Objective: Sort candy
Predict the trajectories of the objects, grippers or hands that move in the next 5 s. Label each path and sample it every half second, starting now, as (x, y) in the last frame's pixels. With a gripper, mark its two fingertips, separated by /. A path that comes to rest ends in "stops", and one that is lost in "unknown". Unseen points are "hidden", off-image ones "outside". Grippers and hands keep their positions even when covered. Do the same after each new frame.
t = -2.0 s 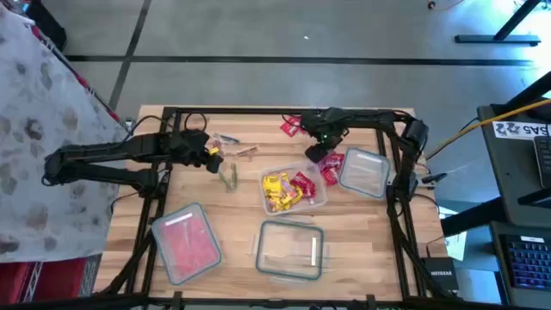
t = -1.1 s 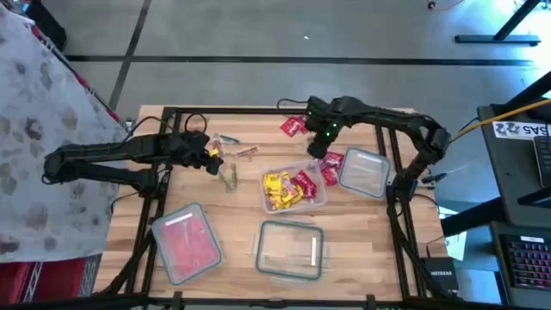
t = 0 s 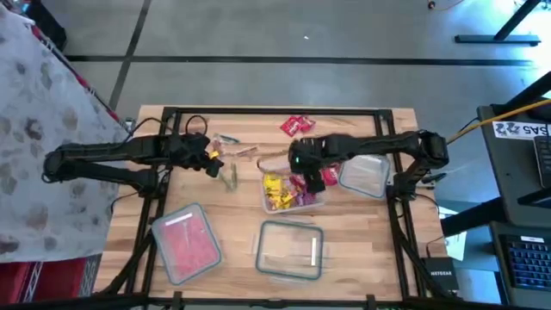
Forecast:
purple candy packet: hidden hidden hidden (325, 153) (325, 153) (324, 152) (324, 150) hidden hidden (303, 177) (303, 177)
right gripper: (301, 189)/(313, 189) (319, 157)/(330, 158) (318, 158)/(330, 158) (317, 153)/(328, 155) (315, 150)/(327, 152) (317, 150)/(325, 152) (319, 148)/(325, 149) (314, 156)/(320, 158) (302, 174)/(308, 176) (312, 154)/(322, 155) (320, 153)/(330, 153)

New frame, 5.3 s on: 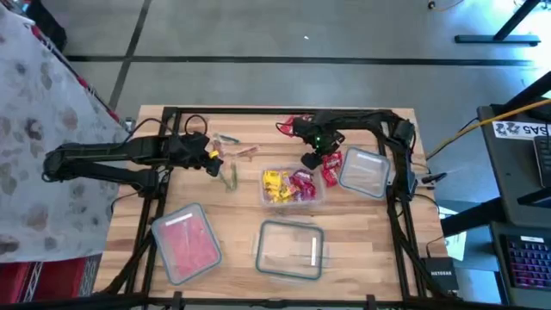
red candy packet: (331, 159) (327, 153) (324, 148) hidden (303, 195) stops
red candy packet: (305, 124) hidden hidden (305, 124) (305, 124) hidden (305, 124) (306, 124) (307, 123) hidden (306, 183)
right gripper: (323, 158)/(333, 158) (321, 150)/(329, 151) (317, 150)/(323, 151) (305, 175)/(311, 176) (299, 180)/(306, 182) (293, 136)/(304, 139) (298, 125)/(309, 127) (301, 124)/(310, 125) (304, 123)/(310, 124) (300, 171)/(307, 172) (301, 179)/(309, 181)

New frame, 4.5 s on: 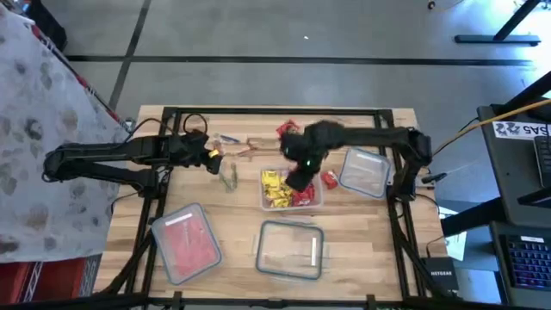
red candy packet: (288, 130) (288, 130) hidden (288, 130) hidden (290, 139) (296, 164) (300, 180) stops
right gripper: (300, 171)/(307, 172) (301, 179)/(309, 181) (295, 153)/(306, 156) (289, 132)/(299, 136) (288, 130)/(296, 133) (289, 135)/(295, 137) (297, 162)/(303, 163) (305, 175)/(313, 176) (311, 170)/(321, 170) (317, 167)/(329, 167) (322, 176)/(334, 176)

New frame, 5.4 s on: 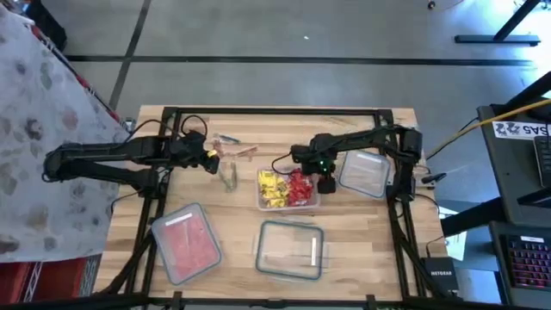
left gripper: (213, 163)/(213, 156) (213, 163)/(213, 156) (213, 163)/(213, 156) (211, 167)/(212, 160) (210, 168)/(211, 162) (211, 167)/(212, 160) (209, 169)/(210, 162) (209, 175)/(211, 169) (209, 188)/(212, 182) (210, 201)/(214, 195) (221, 214)/(225, 208)
right gripper: (321, 179)/(331, 179) (323, 178)/(328, 178) (309, 180)/(314, 180) (301, 189)/(307, 190) (300, 189)/(308, 190) (296, 189)/(307, 190) (288, 184)/(298, 187) (277, 198)/(285, 200) (293, 229)/(301, 224) (306, 253)/(312, 246) (305, 273)/(309, 266)

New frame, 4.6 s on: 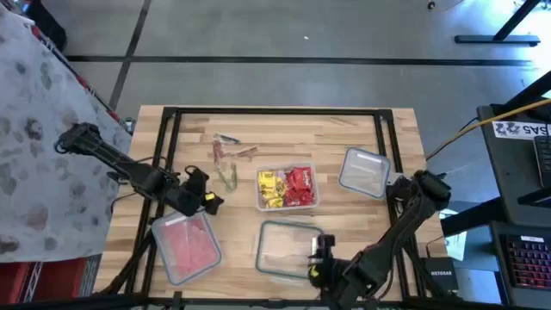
clear lid with teal rim: (289, 250) (289, 250) (289, 248) (289, 247) (289, 245) (273, 247) (272, 254) (289, 237) (290, 196) (287, 180) (289, 173)
red candy packet: (298, 195) (298, 195) (298, 195) (298, 195) (298, 195) (298, 195) (298, 195) (298, 195) (298, 194) (299, 189) (301, 184)
red candy packet: (304, 195) (304, 195) (304, 195) (304, 195) (304, 195) (304, 195) (304, 195) (304, 195) (304, 194) (305, 189) (306, 184)
left gripper: (210, 204)/(214, 198) (224, 216)/(228, 210) (232, 214)/(234, 208) (240, 213)/(240, 206) (249, 211)/(246, 204) (251, 210)/(248, 203) (248, 224)/(246, 216) (236, 229)/(238, 222) (227, 207)/(229, 200) (235, 174)/(232, 168) (236, 159)/(235, 153)
right gripper: (309, 257)/(314, 251) (304, 276)/(308, 270) (304, 275)/(309, 270) (305, 273)/(309, 270) (306, 271)/(310, 270) (295, 232)/(299, 228) (293, 199)/(298, 195) (303, 182)/(308, 180) (303, 177)/(308, 176) (301, 156)/(307, 156) (302, 146)/(308, 146)

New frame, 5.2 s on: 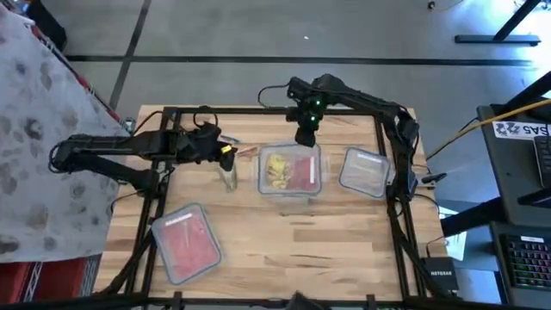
clear candy container: (289, 175) (293, 172) (298, 172) (299, 172) (301, 169) (306, 168) (309, 168) (308, 168) (306, 168) (305, 168) (295, 170)
clear lid with teal rim: (290, 171) (295, 166) (300, 167) (300, 167) (303, 164) (308, 164) (311, 164) (310, 164) (306, 164) (305, 164) (295, 166)
red candy packet: (301, 182) (305, 179) (307, 180) (306, 180) (308, 178) (313, 176) (316, 176) (316, 176) (315, 176) (313, 176) (303, 178)
red candy packet: (300, 171) (304, 169) (308, 170) (309, 170) (311, 168) (315, 168) (319, 167) (317, 166) (315, 165) (314, 165) (304, 167)
red candy packet: (306, 166) (310, 164) (315, 166) (316, 166) (319, 165) (323, 164) (326, 163) (325, 162) (322, 160) (320, 160) (310, 162)
red candy packet: (307, 182) (310, 180) (313, 182) (312, 182) (314, 180) (318, 179) (321, 178) (321, 178) (320, 177) (319, 177) (309, 180)
left gripper: (235, 155)/(237, 149) (235, 156)/(237, 150) (236, 154)/(238, 148) (237, 152)/(239, 146) (237, 151)/(239, 145) (237, 150)/(239, 144) (237, 150)/(239, 144) (237, 150)/(239, 144) (237, 149)/(239, 143) (239, 152)/(240, 146) (246, 159)/(244, 152)
right gripper: (303, 143)/(309, 144) (309, 140)/(315, 142) (319, 145)/(324, 147) (323, 147)/(328, 150) (325, 147)/(330, 149) (330, 148)/(335, 150) (330, 146)/(335, 149) (322, 144)/(328, 147) (314, 143)/(321, 146) (329, 144)/(336, 148) (319, 148)/(326, 153)

